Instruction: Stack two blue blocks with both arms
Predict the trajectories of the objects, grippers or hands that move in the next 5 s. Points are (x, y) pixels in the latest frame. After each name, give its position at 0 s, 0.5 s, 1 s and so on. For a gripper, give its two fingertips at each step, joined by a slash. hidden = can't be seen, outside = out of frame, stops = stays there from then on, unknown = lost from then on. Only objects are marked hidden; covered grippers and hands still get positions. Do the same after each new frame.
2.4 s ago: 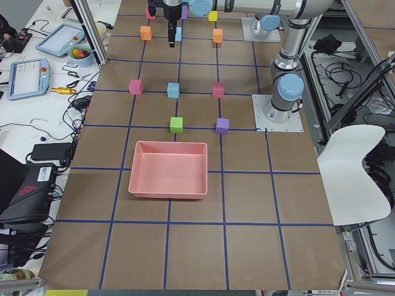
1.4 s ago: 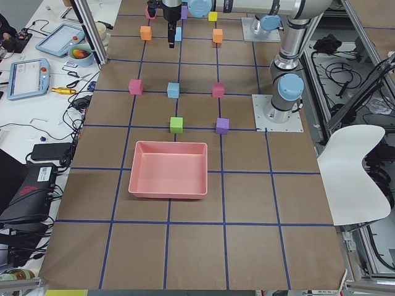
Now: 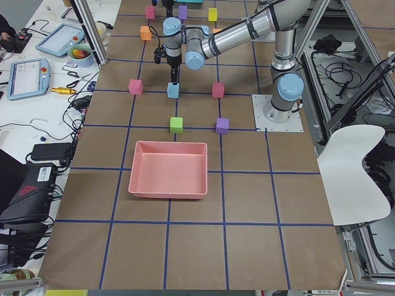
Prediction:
light blue block: (173, 90) (173, 90) (173, 90) (173, 90) (173, 90) (173, 89) (173, 89) (172, 88) (172, 83) (173, 77) (178, 71)
left gripper: (175, 85)/(175, 78) (174, 90)/(174, 83) (174, 94)/(174, 87) (173, 95)/(174, 88) (173, 95)/(173, 88) (172, 94)/(173, 87) (172, 92)/(173, 86) (172, 91)/(172, 85) (172, 86)/(172, 80) (172, 80)/(173, 74) (177, 74)/(178, 68)
right gripper: (170, 21)/(170, 17) (172, 27)/(172, 23) (175, 33)/(175, 28) (175, 34)/(175, 29) (175, 34)/(175, 30) (181, 40)/(181, 35) (188, 46)/(188, 41) (194, 52)/(194, 47) (195, 57)/(195, 52) (196, 61)/(196, 56) outside

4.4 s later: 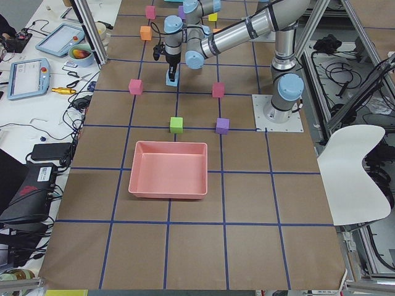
light blue block: (172, 78) (177, 72) (182, 66) (189, 60) (196, 53) stops
left gripper: (172, 81)/(172, 75) (176, 75)/(177, 69) (181, 69)/(182, 63) (189, 62)/(189, 57) (197, 56)/(197, 51) (199, 53)/(199, 47) (198, 53)/(198, 47) (199, 54)/(199, 49) (199, 55)/(199, 49) (196, 52)/(196, 46) (188, 43)/(189, 38)

